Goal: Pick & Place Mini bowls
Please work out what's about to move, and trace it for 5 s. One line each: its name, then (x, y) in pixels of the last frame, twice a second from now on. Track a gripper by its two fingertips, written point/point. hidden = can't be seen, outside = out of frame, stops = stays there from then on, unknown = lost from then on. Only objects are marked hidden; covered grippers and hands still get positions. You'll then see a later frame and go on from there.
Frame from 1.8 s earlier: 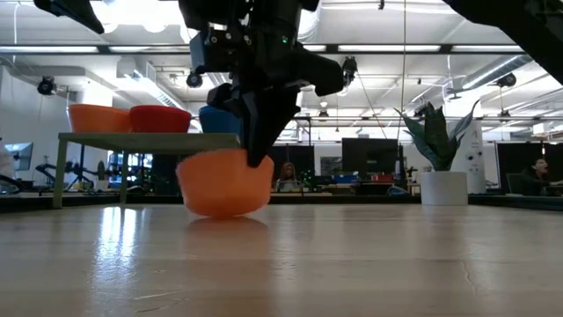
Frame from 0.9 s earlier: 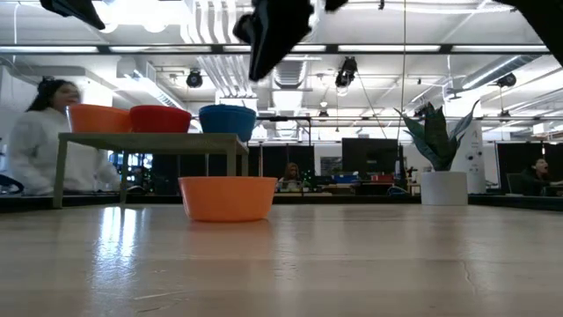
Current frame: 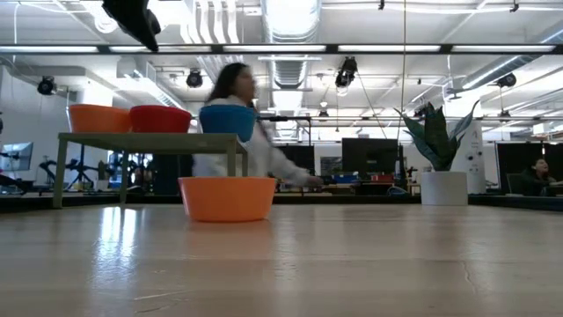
orange mini bowl: (228, 198) (228, 198) (228, 198) (228, 198) (227, 198) (221, 198) (201, 177) (193, 67) (168, 49) (139, 55) (117, 74)
left gripper: (157, 51)/(153, 49) (172, 76)/(167, 74) (192, 109)/(187, 106) (216, 144)/(210, 140) (212, 173)/(206, 168) (198, 193)/(193, 191) (192, 171)/(188, 170) (177, 59)/(174, 59) (148, 40)/(144, 40) (114, 44)/(110, 44) (93, 61)/(89, 61)

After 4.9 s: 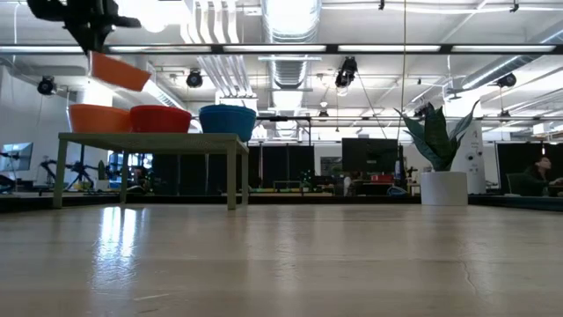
orange mini bowl: (119, 71) (112, 84) (110, 92) (117, 95) (115, 97) (112, 99) (108, 111) stops
left gripper: (94, 58)/(90, 58) (89, 71)/(84, 71) (88, 80)/(83, 80) (94, 83)/(89, 83) (99, 84)/(90, 84) (102, 84)/(91, 84) (104, 78)/(96, 78) (113, 63)/(108, 64) (129, 43)/(125, 43) (149, 36)/(145, 37) (156, 22)/(153, 23)

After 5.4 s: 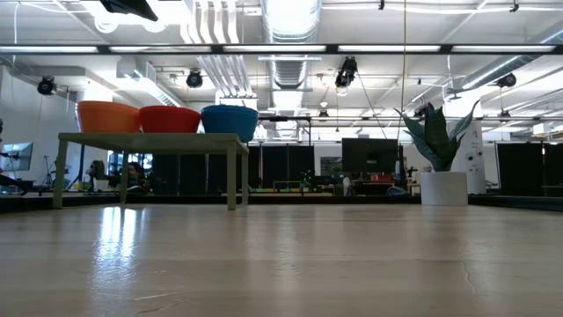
red mini bowl: hidden hidden hidden hidden hidden (538, 25) (408, 26) (323, 47) (273, 54) (277, 46) (283, 54)
left gripper: (158, 19)/(155, 21) (158, 17)/(155, 19) (158, 17)/(155, 18) (158, 17)/(155, 18) (158, 16)/(154, 18) (157, 16)/(154, 18) (157, 16)/(154, 18) (167, 27)/(163, 29) (187, 26)/(183, 28) (219, 10)/(215, 13) (234, 19)/(230, 23)

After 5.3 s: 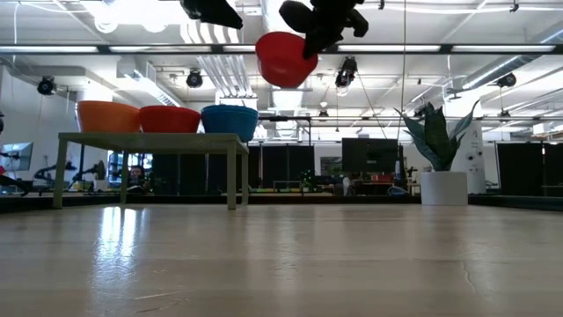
red mini bowl: (287, 59) (285, 56) (283, 54) (281, 53) (281, 56) (281, 58) (274, 56) (256, 50) (194, 58) (174, 79) (173, 99)
left gripper: (243, 24)/(239, 29) (250, 19)/(246, 25) (256, 15)/(252, 21) (261, 17)/(257, 23) (263, 30)/(259, 36) (265, 43)/(261, 48) (257, 46)/(255, 49) (244, 43)/(241, 47) (186, 46)/(183, 49) (165, 70)/(162, 71) (165, 90)/(161, 91)
right gripper: (306, 60)/(303, 55) (304, 57)/(301, 52) (301, 54)/(299, 49) (300, 52)/(298, 48) (301, 53)/(298, 49) (302, 55)/(299, 50) (301, 39)/(294, 34) (299, 4)/(287, 2) outside outside outside

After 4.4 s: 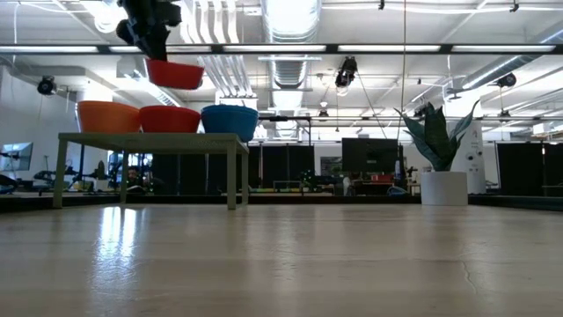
red mini bowl: (174, 74) (173, 99) (173, 99) (170, 107) (169, 108) stops
left gripper: (165, 65)/(162, 66) (165, 90)/(161, 91) (165, 90)/(160, 91) (170, 89)/(163, 92) (169, 90)/(164, 92) (164, 97)/(160, 97) (166, 68)/(163, 69) outside outside outside outside

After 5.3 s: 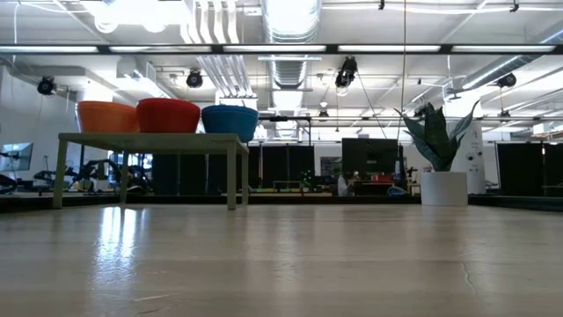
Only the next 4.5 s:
left gripper: outside outside outside outside outside (122, 4)/(120, 1) (133, 31)/(131, 27) (134, 55)/(132, 50) (126, 65)/(124, 60) (126, 67)/(124, 62)
right gripper: outside outside outside outside outside outside (485, 1)/(486, 0) (472, 15)/(474, 13) (461, 34)/(464, 29) (459, 47)/(462, 41)

